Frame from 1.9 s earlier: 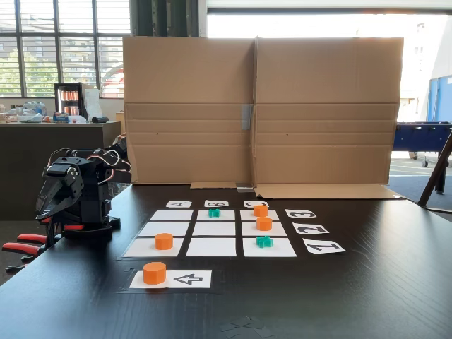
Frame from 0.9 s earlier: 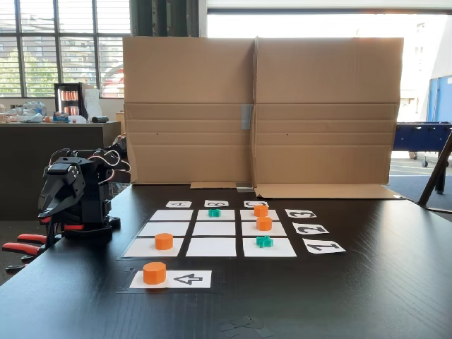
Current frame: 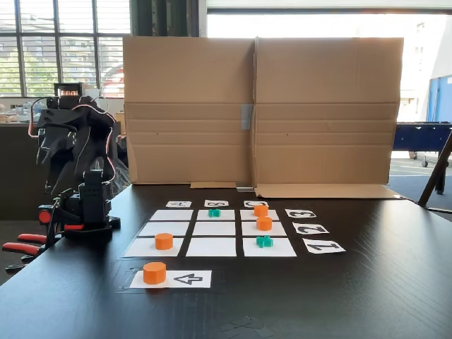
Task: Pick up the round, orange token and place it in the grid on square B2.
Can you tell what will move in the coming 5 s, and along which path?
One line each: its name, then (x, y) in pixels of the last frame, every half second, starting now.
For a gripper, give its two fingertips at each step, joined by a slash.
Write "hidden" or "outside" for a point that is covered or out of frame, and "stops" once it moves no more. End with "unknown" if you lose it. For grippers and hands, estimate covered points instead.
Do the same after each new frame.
round orange token: (155, 273) (155, 273) (155, 273) (155, 273) (155, 273) (155, 273) (153, 273) (150, 252) (147, 226) (144, 205) (167, 194)
black robot gripper: (52, 196)/(47, 191) (82, 215)/(86, 214) (109, 238)/(128, 234) (129, 260)/(160, 260) (141, 268)/(177, 269) (144, 271)/(176, 280) (146, 271)/(164, 282) (145, 252)/(160, 260) (142, 228)/(157, 233) (138, 207)/(154, 210) (160, 198)/(179, 197)

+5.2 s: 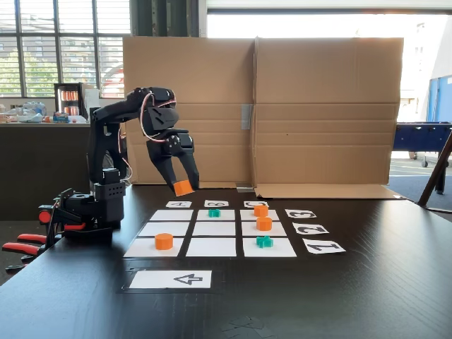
round orange token: (184, 188) (208, 187) (207, 210) (209, 221) (212, 224) stops
black robot gripper: (175, 193)/(196, 189) (200, 194)/(218, 189) (198, 214)/(216, 214) (199, 221)/(224, 220) (202, 221)/(239, 213) (195, 202)/(230, 180) (139, 182)/(151, 166) (57, 196)/(59, 190) (25, 211)/(28, 205) stops

